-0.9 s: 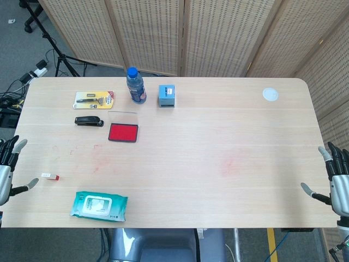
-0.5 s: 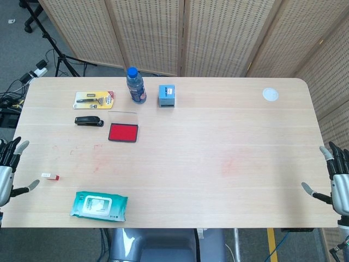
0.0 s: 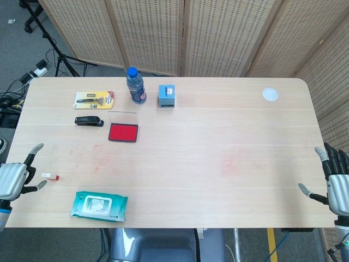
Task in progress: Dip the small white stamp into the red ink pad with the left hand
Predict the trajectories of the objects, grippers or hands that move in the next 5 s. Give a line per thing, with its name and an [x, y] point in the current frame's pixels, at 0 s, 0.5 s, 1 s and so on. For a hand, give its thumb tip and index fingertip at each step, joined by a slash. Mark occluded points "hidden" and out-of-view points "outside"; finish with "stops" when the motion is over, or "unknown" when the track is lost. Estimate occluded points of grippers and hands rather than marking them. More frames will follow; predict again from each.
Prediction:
small white stamp with red tip: [50, 177] [50, 177] [50, 177] [50, 177] [50, 177] [51, 173] [71, 152] [101, 134] [115, 126] [119, 129] [122, 130]
left robot hand: [46, 182]/[42, 145] [42, 184]/[46, 165] [45, 183]/[48, 167] [45, 181]/[48, 169] [46, 179]/[48, 171] [46, 173]/[47, 168] [64, 152]/[65, 147] [96, 134]/[97, 130] [111, 126]/[114, 122] [116, 129]/[118, 125] [119, 130]/[121, 126]
right robot hand: [299, 185]/[316, 148] [294, 186]/[308, 150] [294, 185]/[308, 149] [294, 185]/[308, 149] [294, 185]/[308, 148] [294, 185]/[307, 148] [293, 185]/[307, 148] [298, 180]/[313, 144] [301, 177]/[317, 142] stops

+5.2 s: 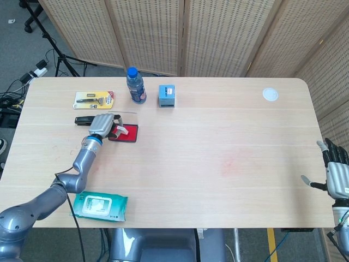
small white stamp with red tip: [123, 130] [123, 130] [122, 131] [116, 129] [106, 126] [91, 137] [82, 152] stops
left robot hand: [120, 130]/[122, 126] [120, 131]/[122, 126] [120, 132]/[121, 127] [113, 130]/[114, 125] [102, 126]/[104, 121] [87, 138]/[89, 133] [77, 152]/[80, 148] [77, 154]/[79, 149] [78, 154]/[80, 150] [79, 154]/[82, 147] [72, 155]/[76, 141]
right robot hand: [302, 176]/[318, 142] [302, 176]/[318, 142] [301, 176]/[317, 142] [300, 177]/[316, 142] [299, 177]/[314, 142] stops

